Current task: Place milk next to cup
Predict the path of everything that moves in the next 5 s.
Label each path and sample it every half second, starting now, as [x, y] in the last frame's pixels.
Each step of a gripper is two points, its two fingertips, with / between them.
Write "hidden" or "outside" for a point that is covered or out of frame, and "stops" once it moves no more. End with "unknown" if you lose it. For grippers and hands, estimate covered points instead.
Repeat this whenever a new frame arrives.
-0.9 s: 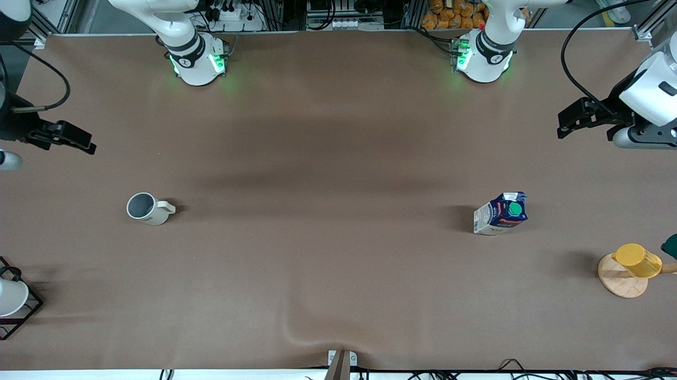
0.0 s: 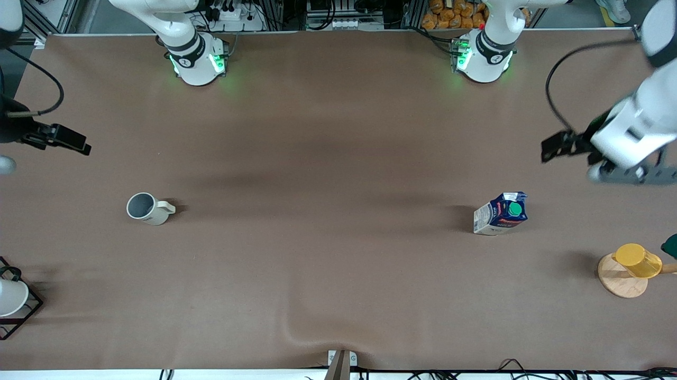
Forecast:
grey mug: [149, 209] [149, 209] [149, 209] [149, 209] [150, 209] [158, 207] [185, 203] [250, 205] [316, 216] [341, 218] [344, 216]
blue and white milk carton: [500, 214] [500, 214] [500, 214] [500, 214] [500, 215] [501, 216] [501, 216] [485, 215] [471, 212] [450, 197] [439, 188]
robot's left gripper: [543, 161]/[585, 162] [503, 199]/[539, 200] [501, 208]/[536, 209] [494, 204]/[527, 205] [496, 212]/[515, 213] [505, 216]/[519, 216] [510, 214]/[522, 214] [486, 211]/[498, 211] [475, 208]/[487, 207] [456, 192]/[467, 192] [444, 183]/[455, 183]
robot's right gripper: [49, 146]/[89, 151] [80, 177]/[113, 180] [97, 194]/[127, 197] [115, 203]/[142, 206] [123, 207]/[137, 208] [133, 209]/[134, 209] [163, 199]/[164, 199] [238, 194]/[239, 195] [307, 206]/[308, 207] [333, 206]/[333, 207] [319, 197]/[334, 213]

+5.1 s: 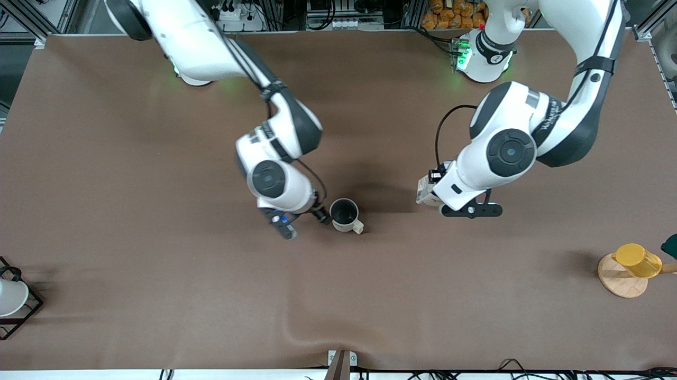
blue and white milk carton: [437, 186] hidden hidden hidden [348, 177] stops
robot's left gripper: [442, 181]/[453, 181] [404, 160]/[415, 158] [355, 147]/[365, 145] [342, 161]/[351, 159] [344, 169]/[354, 167] [344, 175]/[353, 173] [337, 179]/[355, 175] [325, 176]/[356, 170] [357, 183]/[393, 175] [463, 214]/[502, 207] [532, 167]/[575, 167]
robot's right gripper: [308, 195]/[326, 214] [192, 192]/[221, 209] [109, 205]/[140, 214] [98, 192]/[129, 200] [81, 140]/[114, 146] [71, 150]/[105, 157] [61, 160]/[96, 167] stops

